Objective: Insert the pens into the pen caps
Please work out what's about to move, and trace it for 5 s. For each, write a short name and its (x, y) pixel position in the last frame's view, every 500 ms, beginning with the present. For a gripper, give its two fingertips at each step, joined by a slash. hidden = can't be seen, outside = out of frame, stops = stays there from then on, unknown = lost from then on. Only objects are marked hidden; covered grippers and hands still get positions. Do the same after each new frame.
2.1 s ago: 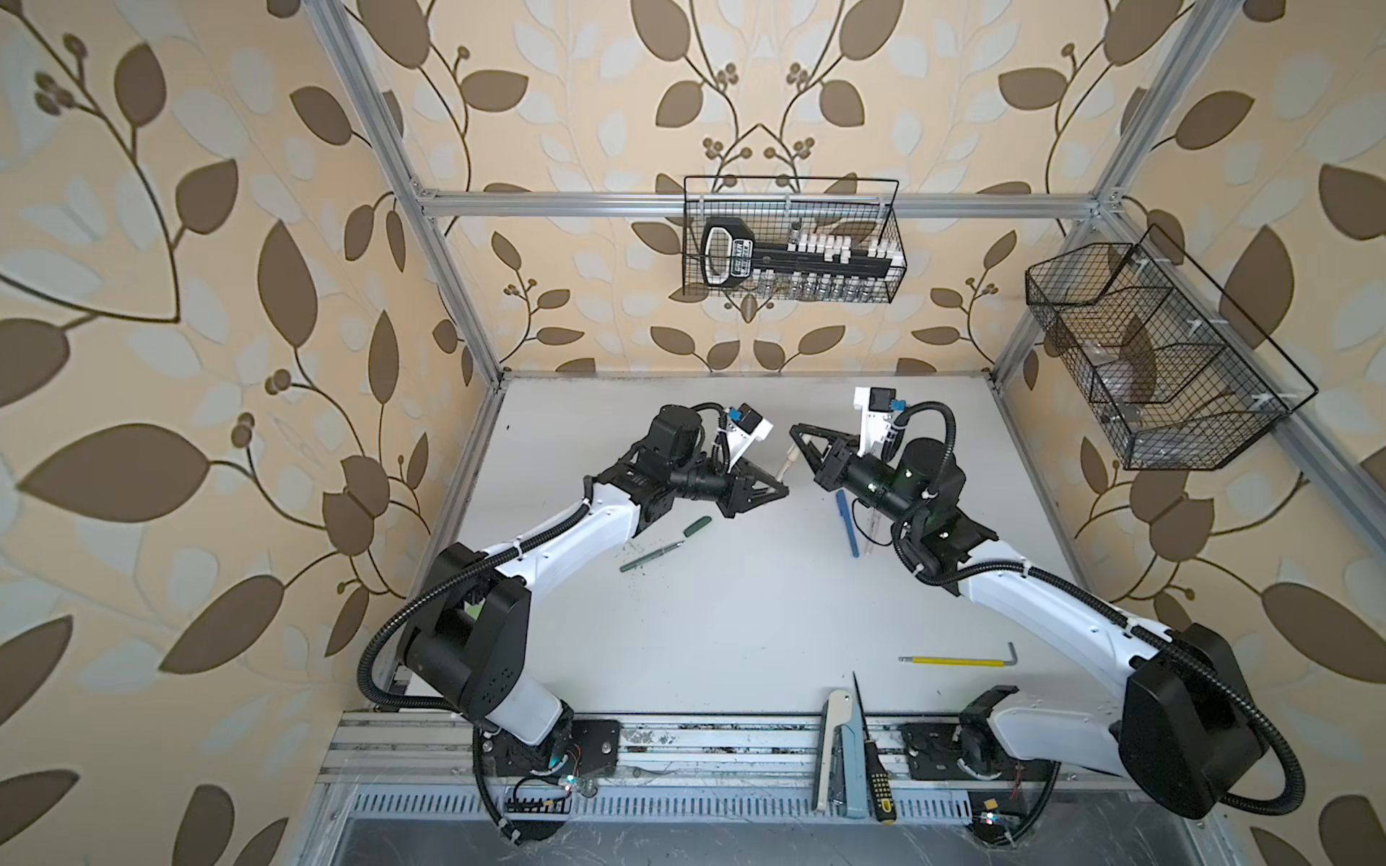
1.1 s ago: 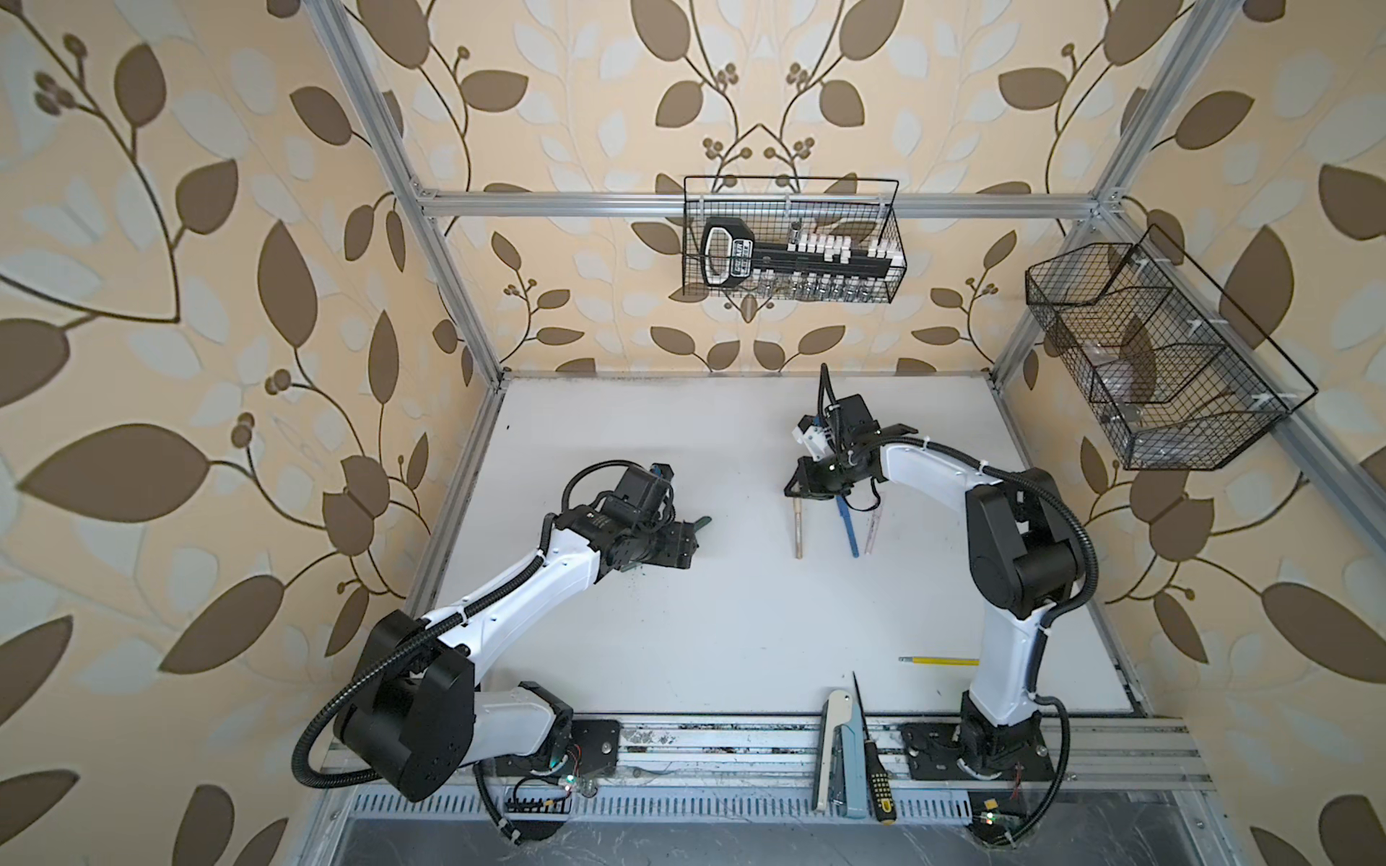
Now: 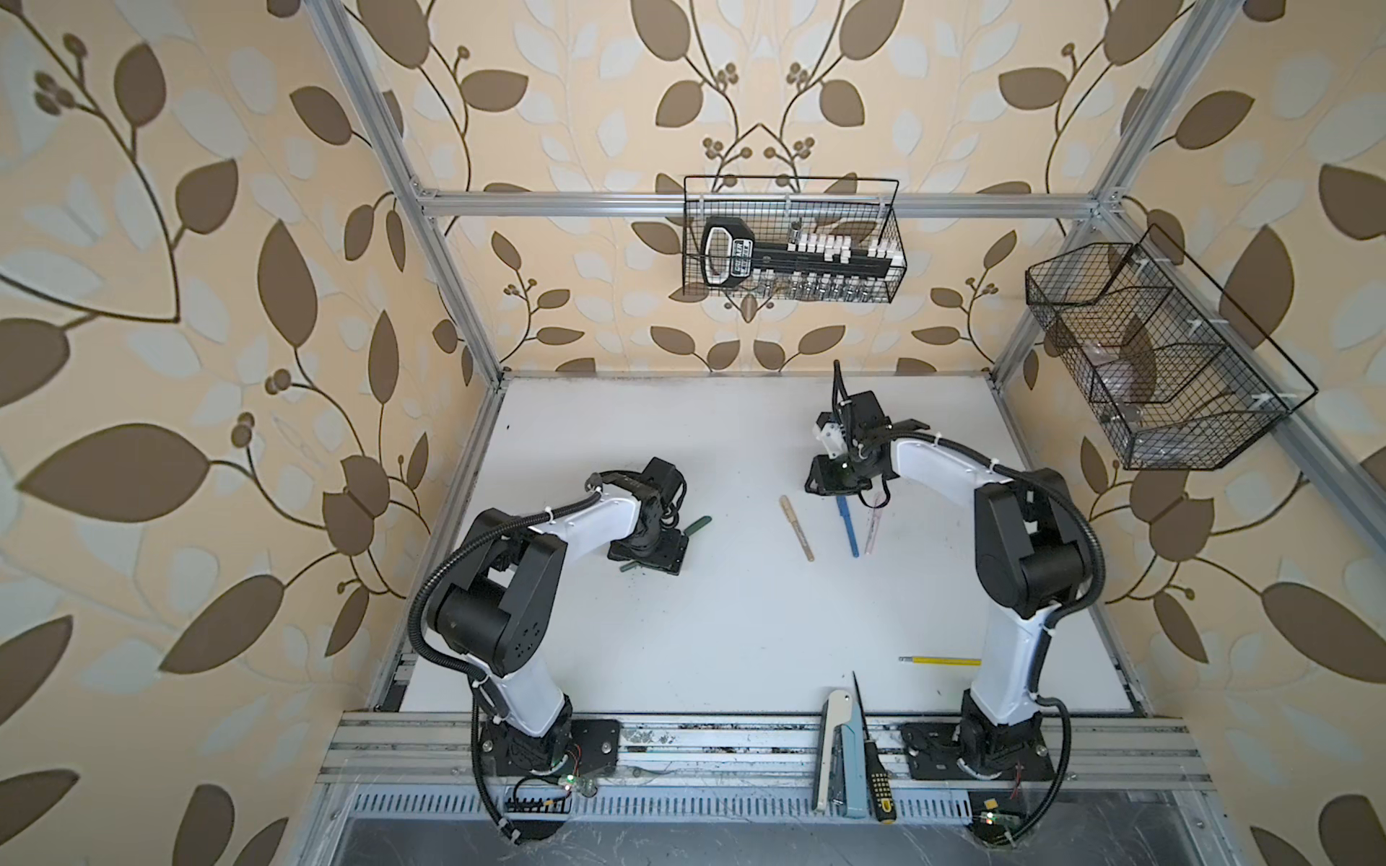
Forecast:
green pen: (650, 556) (652, 561) (666, 570) (679, 574) (690, 569) (715, 557) (735, 549) (741, 550) (745, 546) (742, 542) (719, 531)
left gripper: (673, 574)/(680, 554) (656, 565)/(667, 562) (663, 570)/(674, 570) (676, 581)/(686, 581) (685, 583)/(695, 581) (712, 572)/(719, 567) (736, 562)/(741, 556) (749, 565)/(752, 559) (759, 564)/(760, 557) (757, 560)/(758, 554) (733, 557)/(735, 550)
right gripper: (806, 489)/(819, 489) (796, 471)/(803, 464) (796, 478)/(801, 471) (795, 485)/(800, 478) (781, 508)/(784, 501) (754, 537)/(756, 529) (738, 534)/(740, 525) (738, 527)/(739, 519) (742, 517)/(743, 510) (740, 515)/(742, 508) (731, 509)/(732, 500)

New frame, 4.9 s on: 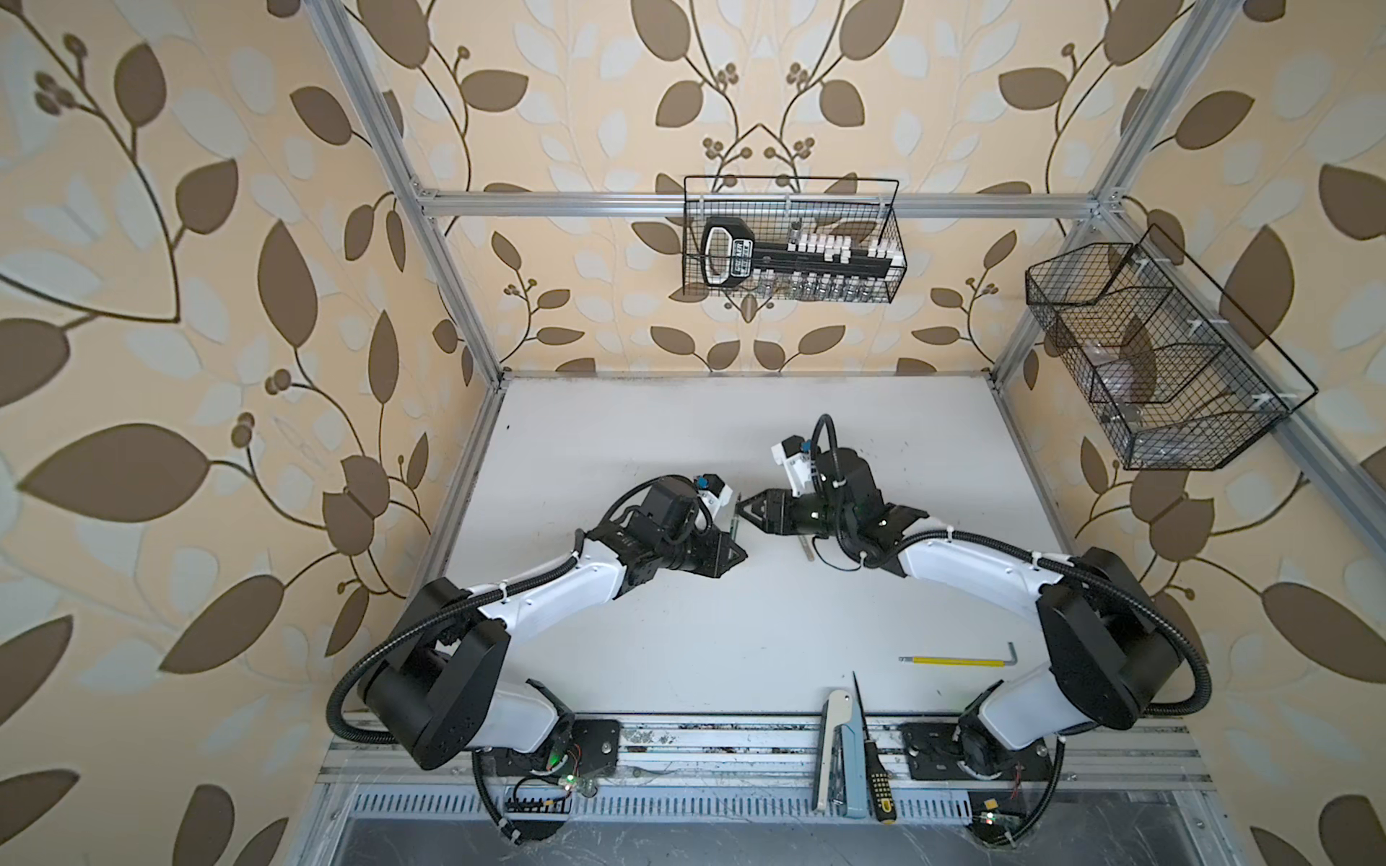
green pen: (732, 535) (669, 515) (652, 530) (657, 533) (667, 535) (698, 535) (751, 529) (772, 537) stops
green pen cap: hidden (710, 526) (710, 526) (710, 526) (710, 526) hidden (806, 493) (807, 475) (795, 468) stops
left gripper: (745, 559)/(747, 552) (684, 550)/(686, 543) (667, 563)/(669, 556) (675, 563)/(677, 557) (684, 565)/(686, 559) (710, 565)/(712, 559) (760, 562)/(761, 556) (778, 574)/(778, 567) stops
right gripper: (736, 513)/(738, 504) (708, 494)/(706, 481) (706, 533)/(695, 515) (708, 533)/(698, 520) (715, 532)/(709, 523) (756, 525)/(749, 515) (801, 498)/(801, 490) (801, 478)/(803, 471) (790, 470)/(793, 463) stops

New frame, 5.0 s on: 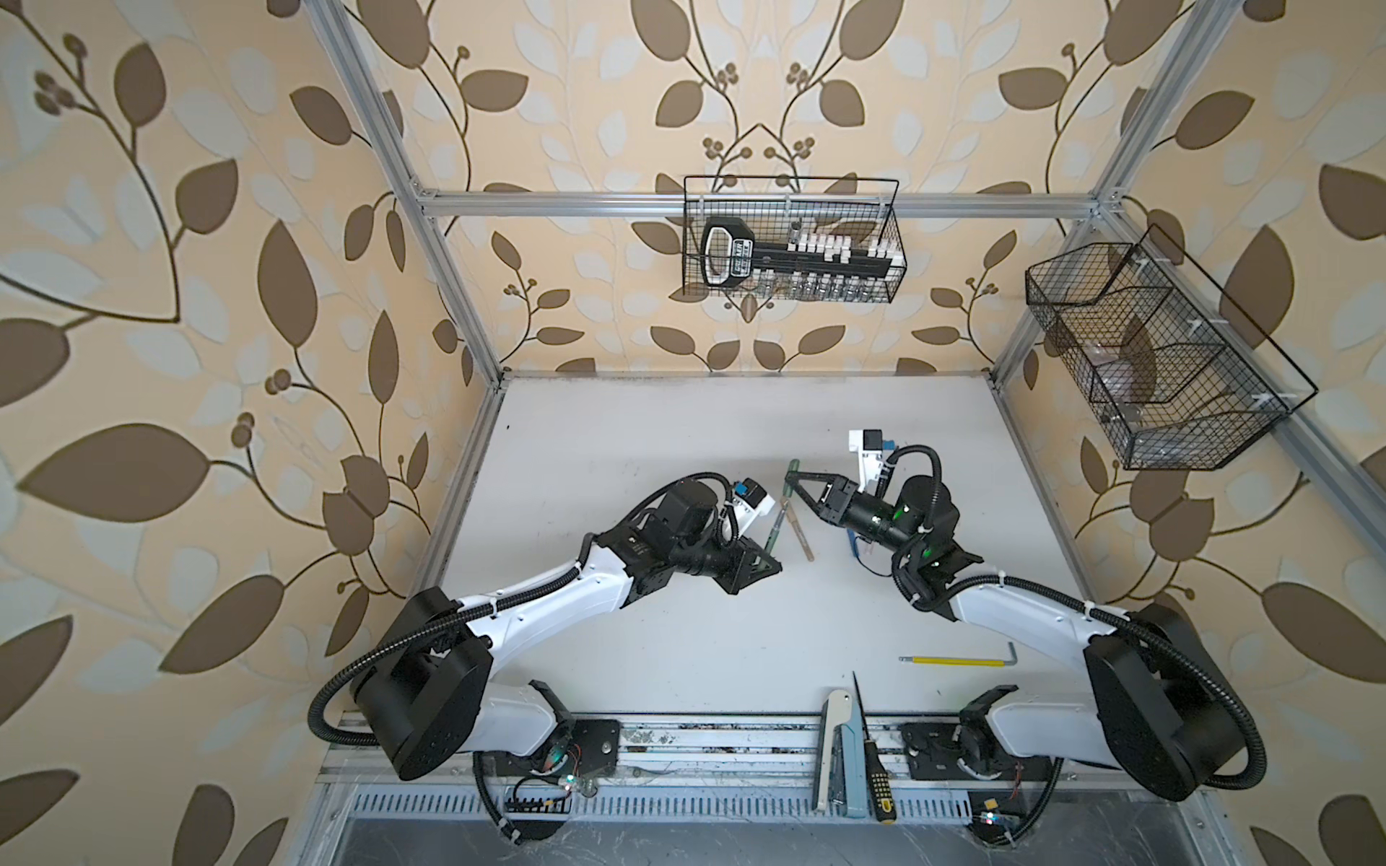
green pen: (773, 533) (775, 530) (773, 528) (771, 525) (773, 518) (774, 512) (775, 505) (775, 497) (775, 483) (767, 467) (747, 471)
left gripper: (780, 572)/(782, 565) (780, 571)/(782, 565) (780, 569)/(781, 562) (780, 564)/(780, 557) (782, 556)/(782, 550) (784, 549)/(784, 543) (786, 542)/(786, 535) (785, 534)/(785, 528) (783, 518)/(783, 511) (776, 481)/(776, 474) (763, 448)/(763, 442)
right gripper: (786, 478)/(788, 472) (787, 478)/(790, 471) (784, 484)/(786, 477) (783, 486)/(786, 479) (780, 478)/(785, 469) (778, 470)/(785, 460) (775, 462)/(783, 452) (774, 458)/(780, 448) (776, 446)/(780, 437) (778, 447)/(780, 438) (763, 497)/(763, 490)

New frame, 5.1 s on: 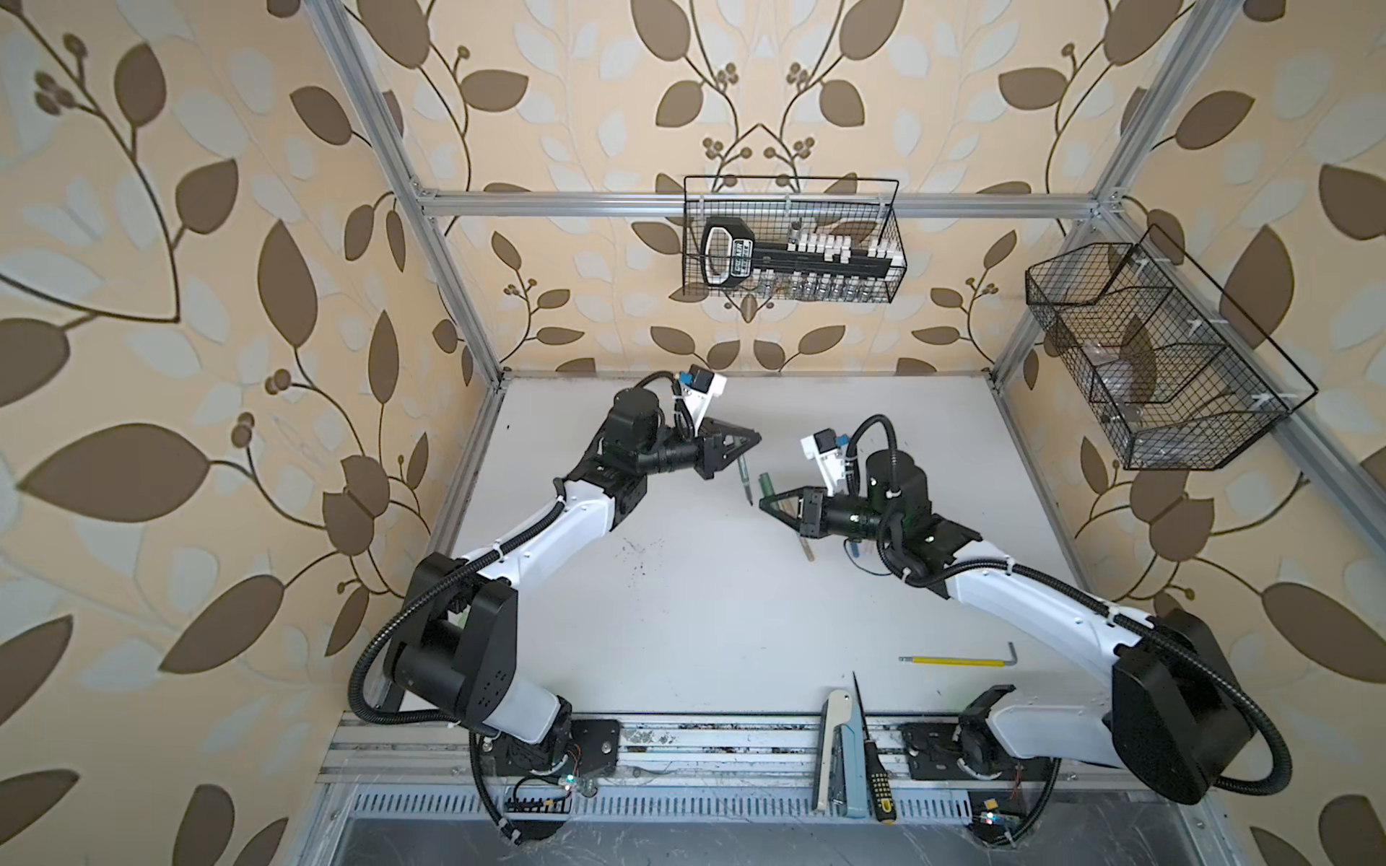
green pen: (743, 472) (719, 510) (719, 490) (719, 494) (719, 486) (721, 489) (721, 489) (705, 520) (692, 545) (703, 547) (708, 565)
green pen cap: (769, 491) (770, 523) (754, 571) (743, 553) (743, 554) (744, 542) (739, 545) (754, 560) (767, 572) stops
left gripper: (760, 442)/(760, 435) (734, 478)/(734, 471) (731, 456)/(733, 450) (730, 459)/(730, 453) (730, 449)/(731, 442) (732, 452)/(734, 446) (732, 452)/(734, 446) (710, 485)/(712, 478) (690, 514)/(692, 507) (696, 520)/(699, 511) (699, 541)/(701, 528)
right gripper: (760, 507)/(760, 500) (762, 539)/(764, 532) (749, 588)/(749, 582) (736, 570)/(738, 564) (736, 571)/(738, 564) (735, 559)/(738, 552) (731, 562)/(733, 556) (747, 577)/(748, 569) (763, 588)/(762, 576) (754, 580)/(751, 562) (738, 578)/(738, 565)

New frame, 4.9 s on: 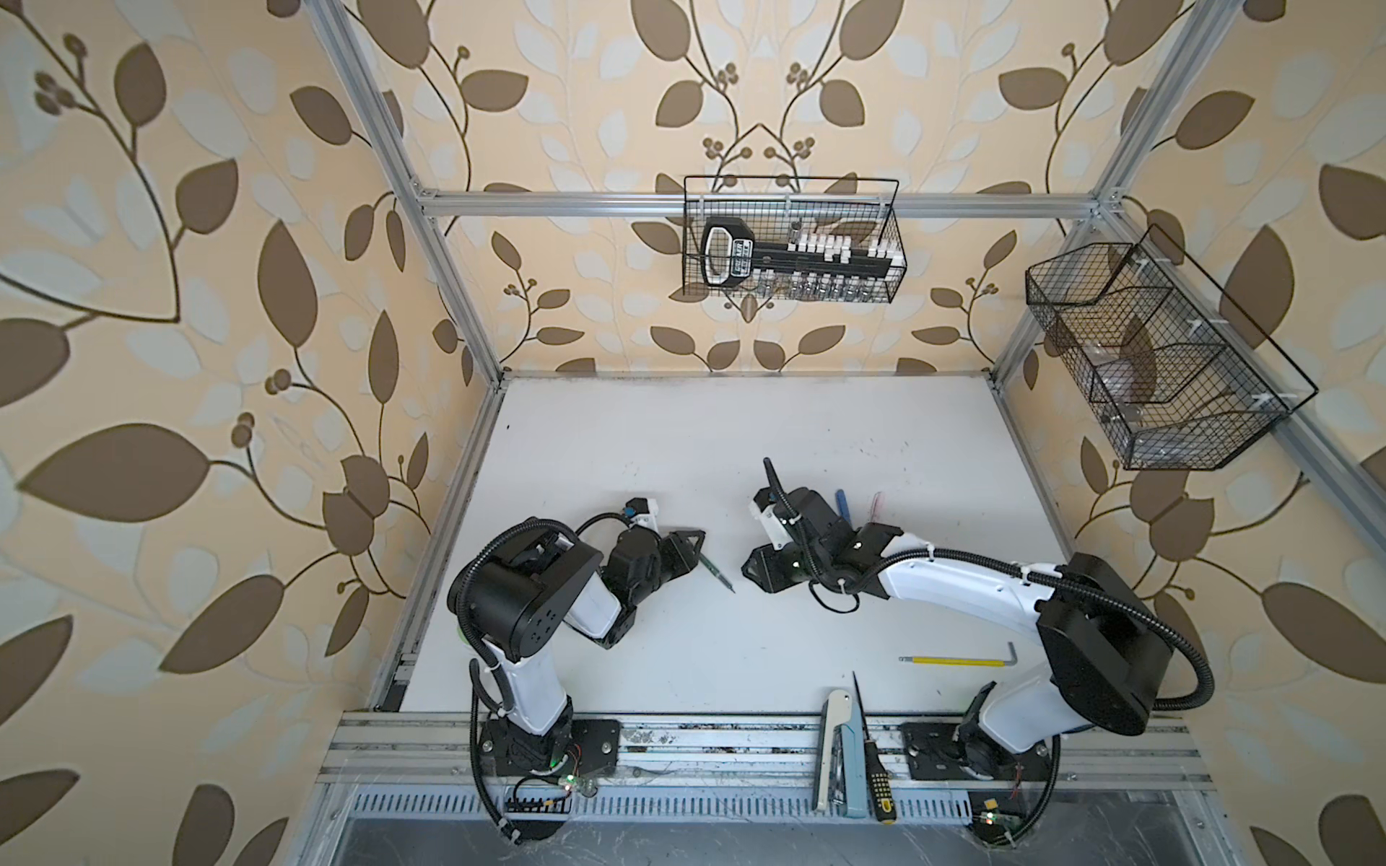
green pen: (708, 565) hidden (728, 548) (726, 552) (721, 569) (714, 593) (707, 606) (706, 605) (706, 599) stops
left gripper: (702, 541)/(704, 530) (691, 541)/(691, 516) (674, 536)/(672, 507) (668, 552)/(666, 525) (679, 563)/(682, 541) (709, 597)/(722, 584) (711, 620)/(733, 597) (706, 622)/(731, 596) (703, 612)/(725, 592) (699, 602)/(712, 599) (696, 604)/(709, 605)
right gripper: (745, 576)/(745, 563) (711, 589)/(713, 574) (702, 544)/(700, 530) (696, 551)/(693, 540) (704, 557)/(705, 547) (763, 548)/(767, 539) (791, 547)/(799, 539) stops

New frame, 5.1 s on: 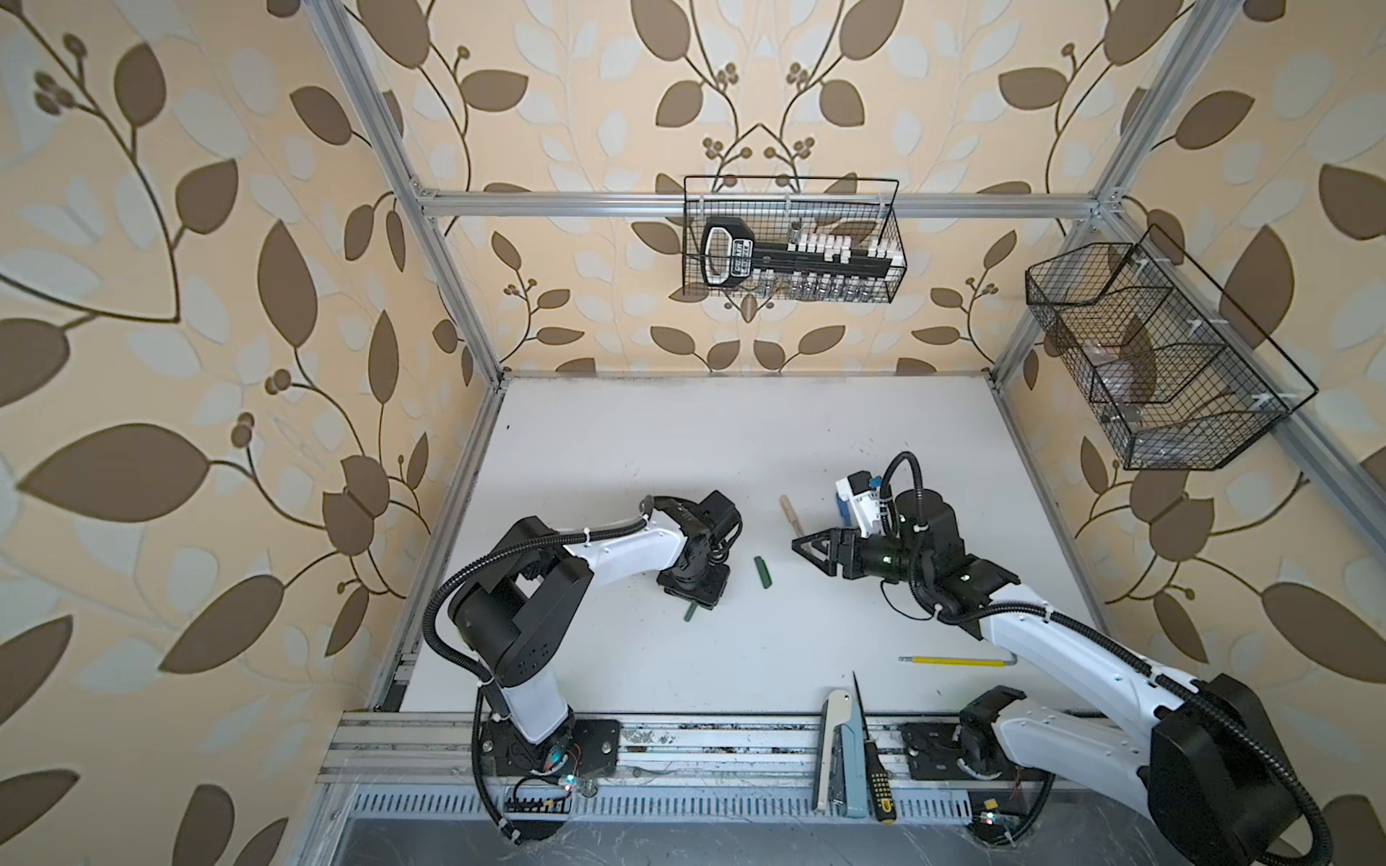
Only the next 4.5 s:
green pen: (700, 591) (700, 591) (704, 586) (728, 562) (741, 554) (747, 554) (745, 552) (740, 551) (705, 530) (690, 527)
left gripper: (695, 604)/(708, 606) (693, 606)/(706, 606) (699, 605)/(710, 605) (722, 588)/(730, 583) (741, 578)/(745, 572) (754, 573)/(756, 566) (756, 565)/(758, 559) (753, 566)/(755, 559) (716, 557)/(716, 548) (699, 558)/(701, 549)
right gripper: (790, 548)/(799, 539) (787, 548)/(793, 539) (777, 559)/(783, 549) (756, 552)/(761, 543) (746, 539)/(750, 531) (742, 528)/(745, 521) (741, 524)/(743, 517) (741, 527)/(745, 520) (741, 554)/(743, 538) (753, 576)/(760, 566)

